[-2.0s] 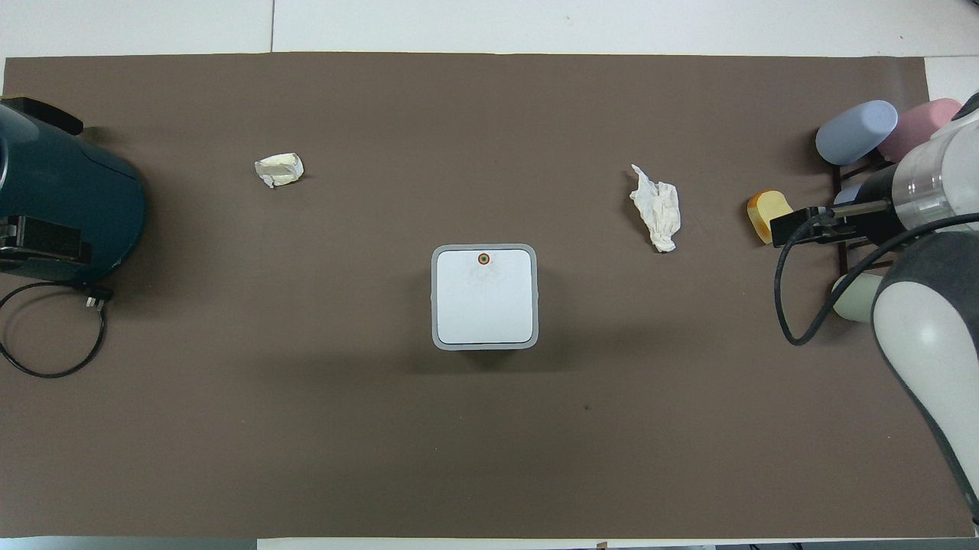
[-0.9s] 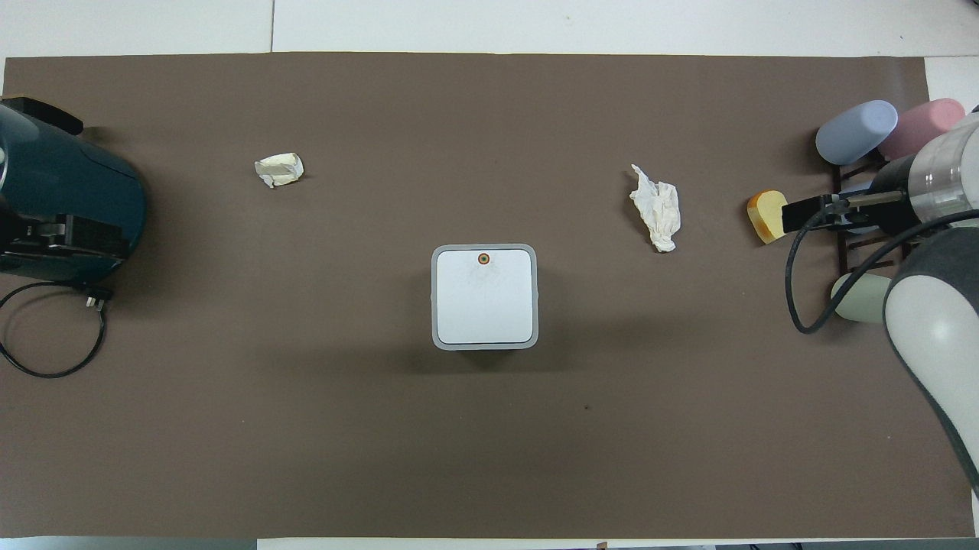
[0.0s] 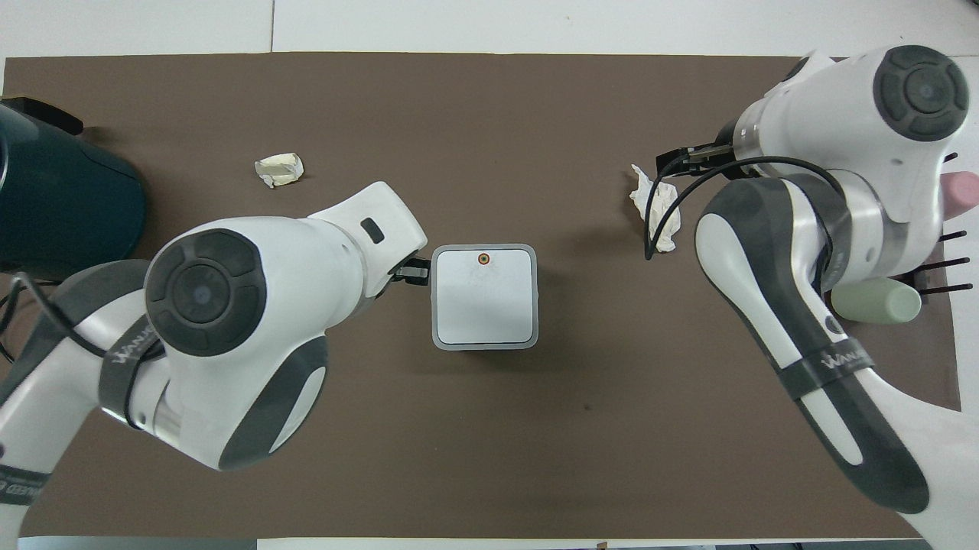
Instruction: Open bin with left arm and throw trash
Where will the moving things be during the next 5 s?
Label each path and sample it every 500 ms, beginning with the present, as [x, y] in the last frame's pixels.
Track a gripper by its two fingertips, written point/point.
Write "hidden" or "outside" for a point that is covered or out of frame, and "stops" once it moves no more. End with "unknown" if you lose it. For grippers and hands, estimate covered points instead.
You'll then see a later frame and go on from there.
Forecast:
white bin lid: [485, 296] [485, 296] [485, 296] [485, 296] [485, 322] [485, 333] stops
long crumpled white tissue: [656, 208] hidden [656, 208] [676, 200] [603, 238] [496, 277] [470, 301] stops
small white paper wad: [278, 170] [278, 170] [278, 170] [278, 170] [278, 170] [278, 170] [278, 170] [279, 170] [283, 168] [309, 184] [417, 245]
robot's left gripper: [386, 257]/[385, 257] [463, 249]/[462, 249] [485, 251]/[484, 251] [473, 267]/[472, 266] [380, 293]/[379, 293] [292, 246]/[252, 248] [311, 184]/[252, 188] [305, 165]/[253, 165] [283, 160]/[272, 160] [297, 164]/[293, 164] [411, 234]/[406, 234]
robot's right gripper: [731, 162]/[668, 170] [684, 175]/[630, 183] [671, 198]/[633, 203] [660, 203]/[658, 203] [625, 202]/[623, 202] [486, 252]/[484, 251] [482, 293]/[476, 291] [540, 254]/[486, 235] [719, 170]/[655, 182] [787, 193]/[733, 216] [796, 208]/[745, 230]

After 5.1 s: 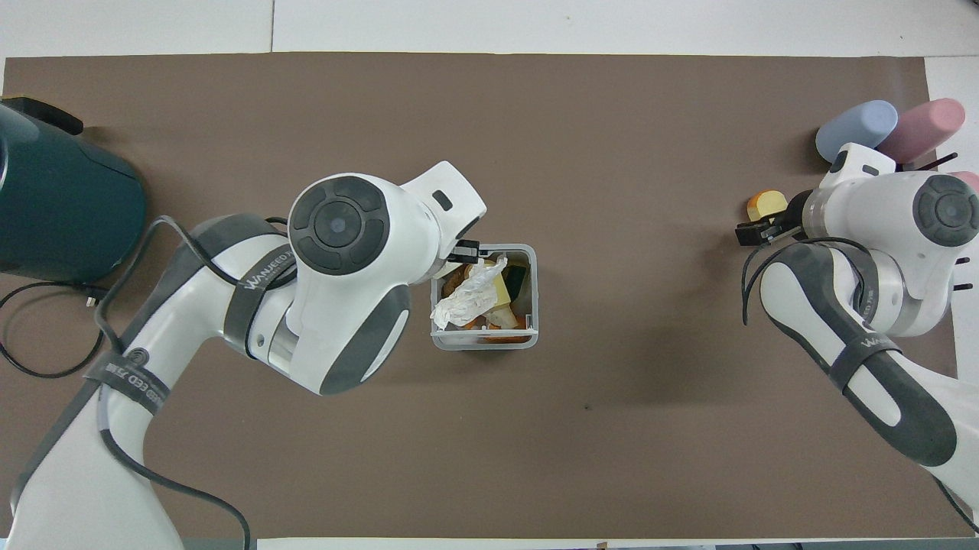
small white paper wad: [448, 263] hidden hidden [509, 270] hidden hidden [509, 270] hidden [509, 270] stops
yellow bread piece: [773, 215] [773, 215] [763, 207] [674, 214] hidden hidden [471, 285] [453, 284] stops
robot's left gripper: [436, 246]/[432, 246] [492, 285]/[488, 285] [500, 282]/[455, 277] [414, 261]/[344, 264] [269, 226]/[199, 230] [146, 223]/[68, 224] [79, 228]/outside [76, 239]/outside [68, 241]/outside stops
robot's right gripper: [792, 207]/[742, 229] [795, 213]/[754, 231] [777, 213]/[771, 216] [681, 214]/[676, 215] [509, 270]/[504, 269] [475, 310]/[471, 308] [502, 307]/[458, 294] [521, 296]/[458, 276] [652, 223]/[580, 216] [827, 232]/[746, 235] [894, 255]/[812, 257]

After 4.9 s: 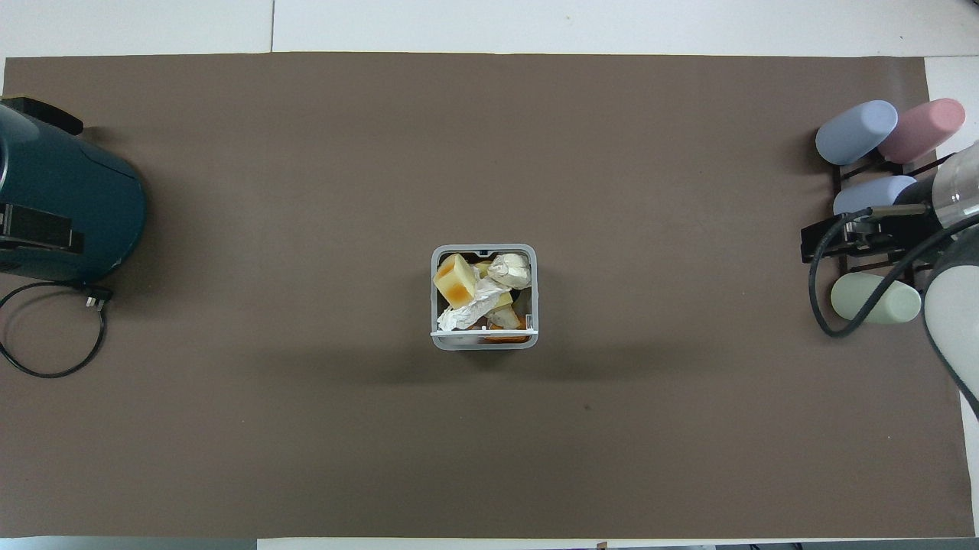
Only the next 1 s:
robot's right gripper: [889, 253]/[807, 254] [915, 259]/[833, 259] [940, 259]/[855, 257]

